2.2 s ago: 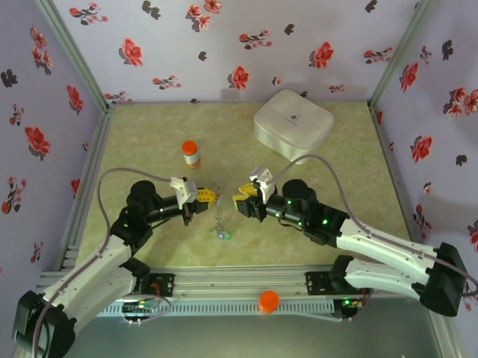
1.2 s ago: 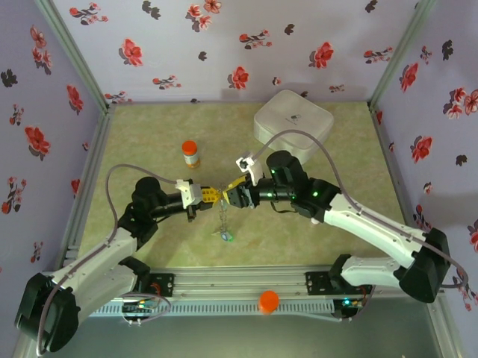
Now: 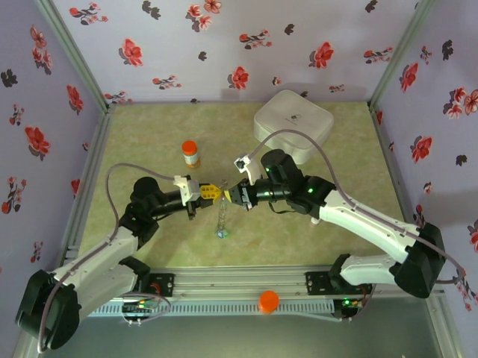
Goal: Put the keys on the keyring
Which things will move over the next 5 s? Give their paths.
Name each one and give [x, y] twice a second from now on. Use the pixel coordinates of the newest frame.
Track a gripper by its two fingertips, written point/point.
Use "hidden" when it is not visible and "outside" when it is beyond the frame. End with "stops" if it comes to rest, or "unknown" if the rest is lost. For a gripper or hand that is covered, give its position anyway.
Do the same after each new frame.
large metal keyring: [223, 205] [226, 205] [227, 207] [227, 208] [228, 209] [230, 211] [231, 213] stops
key with blue tag: [220, 233] [229, 233] [228, 235] [229, 237] [229, 237] [231, 240] [233, 244] [231, 243] [234, 241] stops
robot's left gripper: [221, 192]/[222, 193] [225, 193]/[225, 194] [226, 194]/[226, 195] [226, 194]/[226, 195] [227, 196]/[227, 196] [228, 199]/[228, 201] [229, 203]/[229, 204] [230, 202]/[230, 203] [231, 202]/[231, 202] [230, 201]/[231, 205] [230, 206]/[230, 208]
robot's right gripper: [227, 194]/[227, 194] [231, 196]/[237, 191] [228, 195]/[232, 187] [228, 194]/[230, 188] [226, 197]/[227, 194] [228, 200]/[229, 199] [231, 204]/[231, 203] [234, 206]/[235, 196] [232, 204]/[233, 199] [233, 203]/[233, 202] [232, 207]/[232, 206]

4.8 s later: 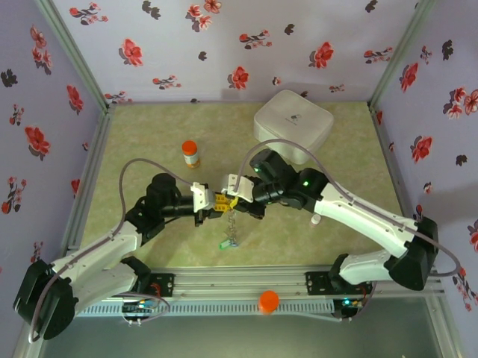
robot's right gripper: [232, 205]/[232, 204] [232, 210]/[232, 203] [235, 201]/[241, 191] [232, 206]/[238, 200] [234, 204]/[236, 202] [237, 202]/[237, 202] [238, 201]/[238, 201] [236, 203]/[238, 201] [243, 202]/[246, 197] [233, 206]/[234, 201] [232, 204]/[232, 203]

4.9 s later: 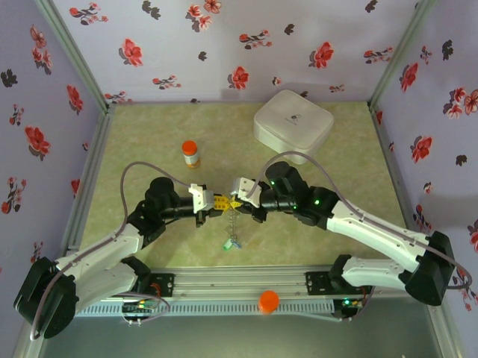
robot's right gripper: [232, 204]/[233, 203] [233, 207]/[233, 206] [232, 207]/[232, 207] [239, 207]/[241, 197] [248, 213]/[253, 203] [236, 213]/[239, 205] [237, 208]/[237, 207] [236, 211]/[237, 208] [245, 207]/[248, 199] [234, 205]/[236, 199] [234, 204]/[235, 202]

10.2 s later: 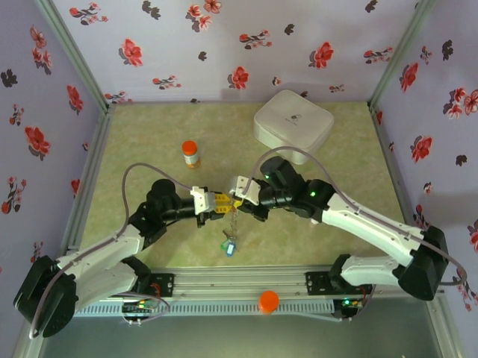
robot's right gripper: [236, 204]/[236, 204] [234, 208]/[234, 207] [241, 211]/[243, 202] [240, 203]/[248, 193] [240, 202]/[246, 199] [240, 205]/[242, 204] [237, 206]/[239, 205] [244, 207]/[250, 201] [238, 213]/[241, 204] [235, 207]/[236, 200] [236, 208]/[236, 204]

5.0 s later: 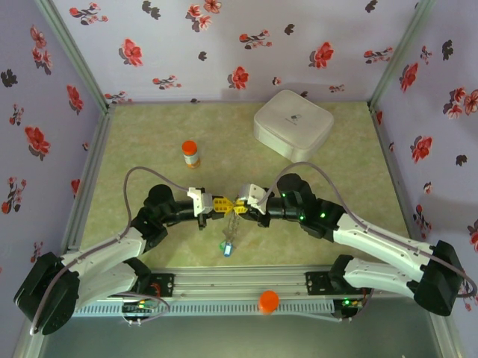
key with blue tag: [228, 248] [231, 248] [235, 248] [235, 248] stops
robot's right gripper: [236, 208]/[236, 204] [238, 209]/[238, 208] [238, 208]/[238, 207] [235, 209]/[235, 209] [243, 208]/[244, 200] [241, 211]/[243, 205] [236, 211]/[238, 206] [242, 219]/[244, 210] [235, 216]/[238, 208] [240, 210]/[240, 210] [243, 207]/[244, 206]

